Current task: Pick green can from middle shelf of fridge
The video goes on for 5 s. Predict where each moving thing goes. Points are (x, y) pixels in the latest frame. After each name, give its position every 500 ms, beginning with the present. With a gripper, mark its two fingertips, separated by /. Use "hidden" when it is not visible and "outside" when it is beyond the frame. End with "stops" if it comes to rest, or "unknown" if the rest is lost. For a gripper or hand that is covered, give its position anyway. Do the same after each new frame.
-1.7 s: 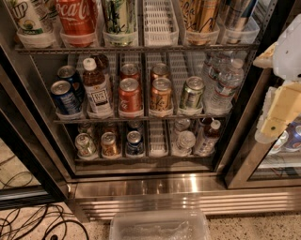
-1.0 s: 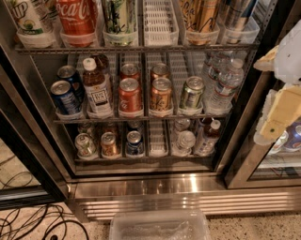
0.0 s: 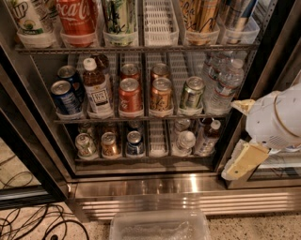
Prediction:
robot gripper: (224, 177)/(231, 104) (222, 172)/(231, 99) (210, 172)/(229, 105) (194, 175)/(226, 114) (175, 171)/(220, 119) (169, 149)/(225, 106) (171, 136)/(233, 101) (174, 129)/(238, 100) (171, 127)/(235, 100) (172, 120)/(219, 102) (172, 117)/(214, 101)

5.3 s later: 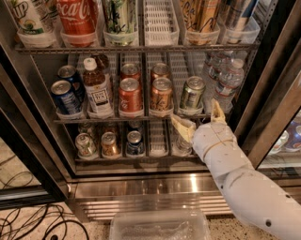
robot gripper: (171, 115)/(214, 99) (172, 110)/(212, 96) (174, 103)/(209, 92) (174, 101)/(209, 91) (174, 99)/(208, 90) (175, 97)/(209, 89) (176, 94)/(210, 87) (177, 93)/(210, 87) (177, 92)/(210, 86) (177, 93)/(208, 87) (177, 93)/(207, 88)

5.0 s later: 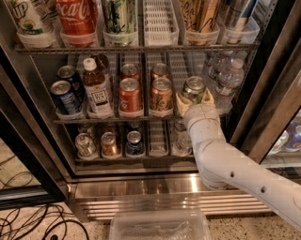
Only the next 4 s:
green can: (193, 94) (192, 93) (191, 90) (191, 88) (195, 90) (198, 98) (198, 107) (196, 108) (195, 109)
robot gripper: (177, 93)/(207, 88) (177, 92)/(206, 87) (176, 90)/(206, 84) (174, 87)/(204, 82) (178, 90)/(207, 83) (181, 101)/(211, 90) (182, 110)/(210, 96) (180, 113)/(207, 96) (178, 116)/(205, 96)

